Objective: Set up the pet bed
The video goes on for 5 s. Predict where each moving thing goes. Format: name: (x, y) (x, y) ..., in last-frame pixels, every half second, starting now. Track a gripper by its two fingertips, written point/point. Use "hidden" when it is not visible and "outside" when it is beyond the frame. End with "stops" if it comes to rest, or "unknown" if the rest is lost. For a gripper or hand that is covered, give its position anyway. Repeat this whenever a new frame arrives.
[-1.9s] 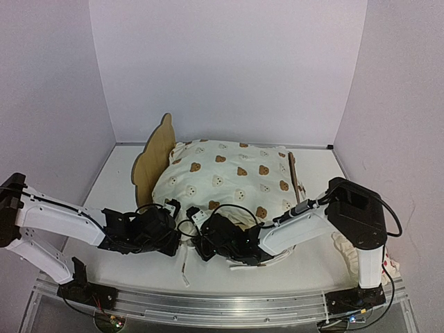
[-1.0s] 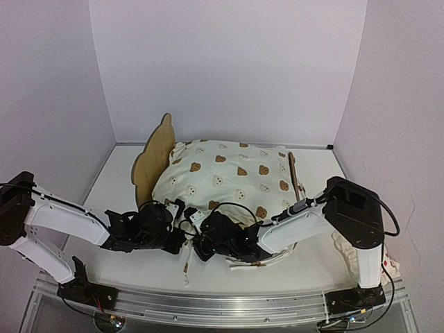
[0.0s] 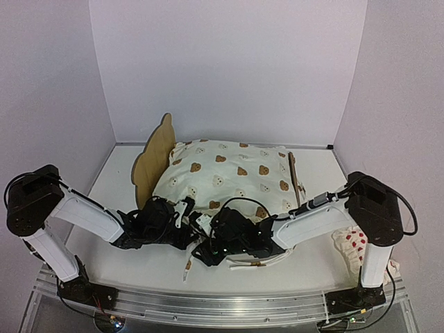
robot's left gripper: (198, 235)/(198, 235) (198, 232)/(198, 232) (198, 232)/(198, 232) (198, 230)/(198, 230) (197, 229)/(197, 229) (196, 228)/(196, 228) (195, 227)/(195, 227) (194, 225)/(194, 225) (193, 225)/(193, 225) (193, 224)/(193, 224) (188, 225)/(193, 226)
robot's right gripper: (193, 254)/(204, 243) (212, 244)/(217, 239) (208, 239)/(210, 237) (200, 238)/(205, 234) (197, 237)/(204, 232) (198, 238)/(206, 232) (194, 230)/(202, 224) (194, 232)/(202, 226) (192, 233)/(199, 227) (192, 228)/(196, 225) (195, 227)/(195, 227)

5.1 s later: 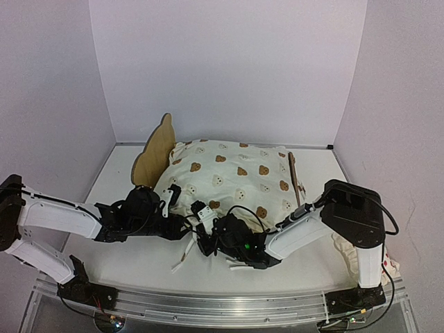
robot's left gripper: (183, 224)/(193, 226) (173, 231)/(183, 235) (182, 253)/(193, 260) (185, 247)/(185, 247) (150, 224)/(150, 224) (128, 215)/(128, 215) (121, 209)/(121, 209) (124, 209)/(126, 209) (107, 198)/(120, 193) (125, 195)/(134, 192) (140, 199)/(145, 198)
robot's right gripper: (195, 226)/(195, 226) (198, 228)/(198, 228) (198, 228)/(198, 228) (199, 229)/(199, 229) (197, 228)/(197, 228) (209, 237)/(209, 237) (221, 233)/(221, 233) (227, 235)/(228, 235) (198, 257)/(214, 249) (260, 176)/(285, 174) (300, 205)/(314, 207)

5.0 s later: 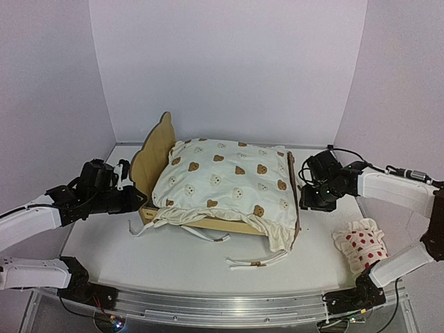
wooden pet bed frame: (211, 185) (203, 182) (192, 181) stops
cream bear-print cushion with ties: (225, 186) (216, 184) (200, 184) (198, 184) (198, 184) (197, 182) (194, 172) stops
robot's left gripper: (140, 199)/(145, 198) (136, 187)/(142, 186) (122, 174)/(130, 172) (111, 174)/(124, 169) (109, 182)/(128, 174) (110, 183)/(128, 176) (132, 181)/(145, 178) (169, 193)/(176, 196) (198, 214)/(206, 222) (210, 222)/(217, 229) (221, 225)/(227, 233)
robot's right gripper: (301, 204)/(315, 205) (284, 223)/(297, 225) (246, 241)/(260, 239) (252, 220)/(268, 216) (226, 222)/(245, 215) (229, 224)/(231, 223) (219, 183)/(219, 183) (220, 171)/(220, 171) (217, 159)/(217, 159) (217, 161)/(217, 161) (217, 165)/(217, 165)

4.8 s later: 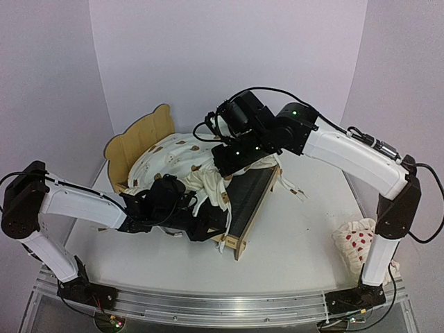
robot's left gripper: (219, 223)/(225, 230) (225, 228)/(229, 234) (226, 226)/(226, 226) (224, 205)/(224, 205) (222, 202)/(222, 202) (220, 198)/(220, 198) (218, 192)/(218, 192) (219, 184)/(219, 184) (220, 188)/(220, 188) (218, 192)/(218, 192) (215, 207)/(215, 207)
robot's right gripper: (217, 164)/(217, 164) (217, 166)/(217, 166) (219, 168)/(219, 168) (220, 157)/(220, 157) (221, 155)/(221, 155) (222, 154)/(222, 154) (223, 151)/(223, 151) (224, 155)/(224, 155) (223, 157)/(223, 157) (221, 164)/(221, 164) (224, 174)/(224, 174)

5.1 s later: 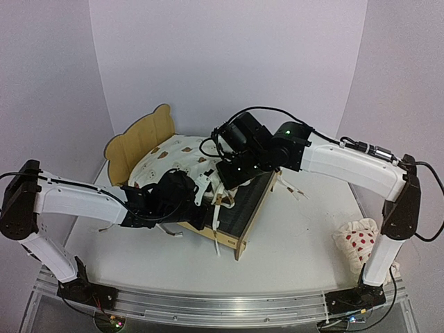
robot's left gripper: (215, 210)/(215, 210) (207, 207)/(207, 207) (209, 193)/(209, 193) (212, 198)/(212, 198) (209, 194)/(209, 194) (209, 204)/(209, 204) (215, 207)/(215, 207) (219, 212)/(219, 212) (205, 217)/(205, 217) (213, 222)/(214, 222) (197, 212)/(213, 217)
robot's right gripper: (224, 176)/(224, 176) (226, 176)/(226, 176) (227, 173)/(227, 173) (227, 173)/(227, 173) (227, 173)/(227, 173) (228, 176)/(228, 176) (230, 177)/(230, 177) (232, 177)/(232, 177) stops

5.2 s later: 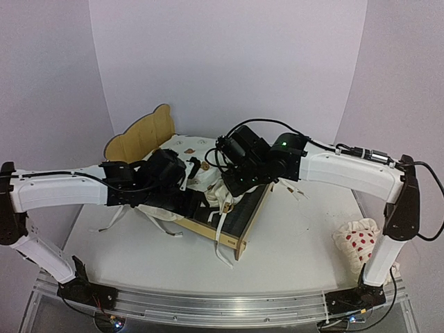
robot's left gripper: (189, 203)/(208, 208) (174, 246)/(191, 256) (190, 248)/(205, 257) (205, 246)/(218, 255) (206, 238)/(218, 244) (209, 236)/(217, 240) (216, 236)/(216, 236) (213, 247)/(213, 247) (223, 275)/(223, 275) (228, 290)/(228, 290) (228, 268)/(228, 268)
robot's right gripper: (234, 179)/(234, 179) (235, 178)/(235, 178) (238, 179)/(238, 179) (239, 182)/(239, 182) (240, 185)/(240, 185) (240, 185)/(240, 185) (241, 187)/(241, 187) (241, 188)/(241, 188) (240, 195)/(244, 193) (246, 199)/(270, 189) (249, 217)/(271, 211)

